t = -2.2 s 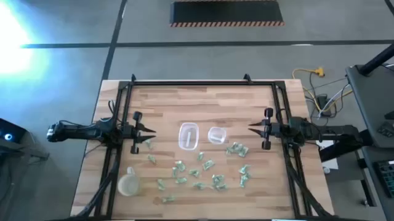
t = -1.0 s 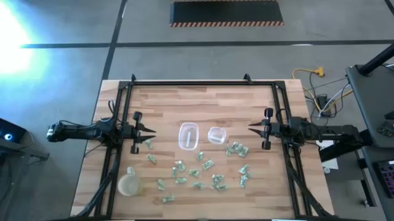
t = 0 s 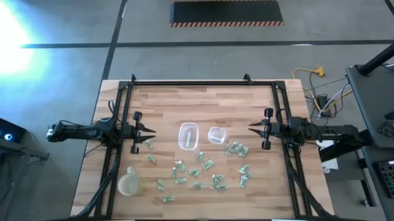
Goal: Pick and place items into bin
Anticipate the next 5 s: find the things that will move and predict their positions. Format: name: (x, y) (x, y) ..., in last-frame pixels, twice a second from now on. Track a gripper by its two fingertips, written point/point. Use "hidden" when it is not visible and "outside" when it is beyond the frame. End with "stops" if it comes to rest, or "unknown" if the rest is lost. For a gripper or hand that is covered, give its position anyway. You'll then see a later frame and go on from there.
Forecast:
robot's left gripper: (157, 134)/(157, 136) (157, 134)/(157, 136) (156, 132)/(156, 134) (156, 131)/(155, 134) (154, 127)/(154, 130) (155, 125)/(156, 127) (166, 128)/(166, 131) (156, 131)/(156, 134) (153, 139)/(153, 141) (147, 141)/(147, 143) (149, 142)/(149, 144)

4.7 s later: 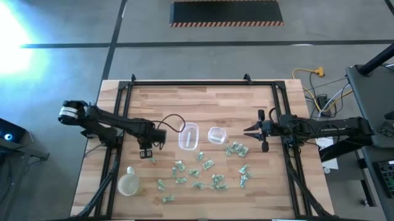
robot's left gripper: (147, 141)/(147, 144) (150, 142)/(150, 144) (153, 143)/(153, 146) (153, 145)/(153, 149) (154, 148)/(154, 148) (176, 135)/(176, 135) (189, 136)/(189, 136) (191, 133)/(190, 138) (188, 133)/(188, 138) stops
robot's right gripper: (244, 134)/(243, 131) (244, 134)/(243, 131) (244, 134)/(243, 131) (244, 134)/(243, 131) (244, 134)/(243, 131) (244, 133)/(243, 131) (244, 134)/(243, 131) (244, 139)/(244, 137) (241, 149)/(241, 146) stops

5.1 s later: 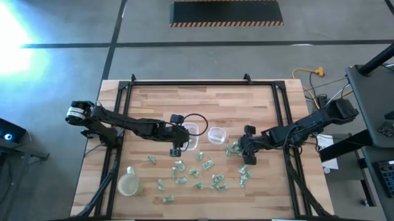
green wrapped candy: (238, 148) (238, 148) (232, 139) (223, 132) (220, 133) (218, 136) stops
robot's left gripper: (188, 134)/(187, 139) (188, 134)/(187, 139) (188, 134)/(188, 139) (188, 134)/(188, 139) (188, 134)/(188, 139) (188, 134)/(188, 139) (194, 149)/(193, 155) (202, 159)/(200, 164) (201, 157)/(199, 161) (201, 159)/(199, 164) (182, 156)/(181, 161)
robot's right gripper: (239, 150)/(239, 144) (241, 148)/(241, 148) (236, 140)/(236, 140) (224, 132)/(224, 132) (221, 132)/(221, 132) (220, 136)/(221, 132) (225, 144)/(225, 140) (226, 145)/(226, 142) stops

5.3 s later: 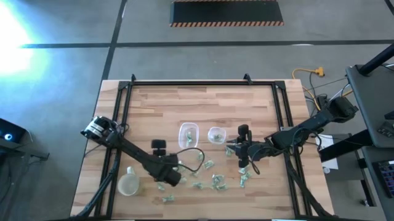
robot's left gripper: (161, 154)/(161, 159) (152, 156)/(152, 161) (152, 155)/(151, 160) (151, 157)/(151, 159) (161, 155)/(161, 155) (187, 139)/(187, 139) (189, 132)/(189, 134) (189, 131)/(189, 136) (189, 135)/(189, 141) stops
robot's right gripper: (227, 145)/(227, 142) (227, 145)/(227, 142) (227, 145)/(227, 142) (227, 145)/(227, 142) (227, 145)/(227, 142) (227, 145)/(227, 142) (227, 145)/(227, 142) (233, 152)/(232, 150) (243, 150)/(243, 148) (243, 153)/(244, 150) (244, 155)/(245, 150)

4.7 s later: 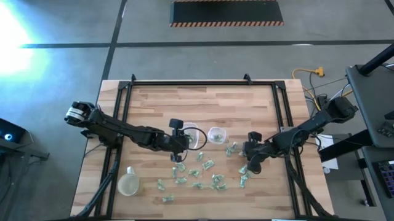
green wrapped candy: (243, 152) (244, 152) (241, 151) (229, 141) (221, 134) (219, 133) (219, 138) stops
robot's left gripper: (189, 136)/(188, 141) (189, 136)/(188, 141) (189, 135)/(188, 141) (189, 135)/(188, 141) (189, 136)/(189, 141) (189, 136)/(188, 141) (189, 136)/(188, 141) (183, 144)/(182, 150) (182, 169)/(180, 175) (182, 178)/(180, 183) (182, 177)/(180, 183)
robot's right gripper: (243, 155)/(244, 151) (245, 154)/(245, 151) (241, 153)/(241, 153) (227, 139)/(227, 139) (220, 133)/(220, 133) (219, 133)/(219, 132) (219, 136)/(219, 132) (225, 142)/(224, 138) (228, 146)/(227, 144) stops

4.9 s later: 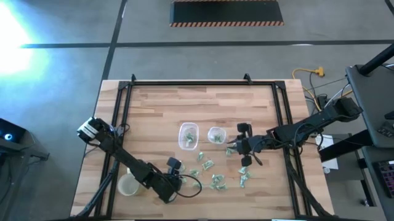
green wrapped candy: (181, 180) (181, 180) (180, 180) hidden hidden hidden hidden hidden (190, 137) stops
robot's left gripper: (182, 178)/(180, 183) (181, 176)/(179, 181) (180, 177)/(179, 179) (186, 174)/(186, 174) (189, 136)/(189, 137) (191, 135)/(191, 136) (187, 134)/(187, 135) (189, 129)/(189, 134) (184, 130)/(184, 135) stops
robot's right gripper: (228, 147)/(228, 144) (228, 146)/(228, 144) (228, 146)/(228, 144) (228, 146)/(228, 144) (228, 146)/(228, 144) (228, 146)/(228, 144) (228, 146)/(228, 144) (234, 152)/(234, 150) (235, 149)/(235, 145) stops

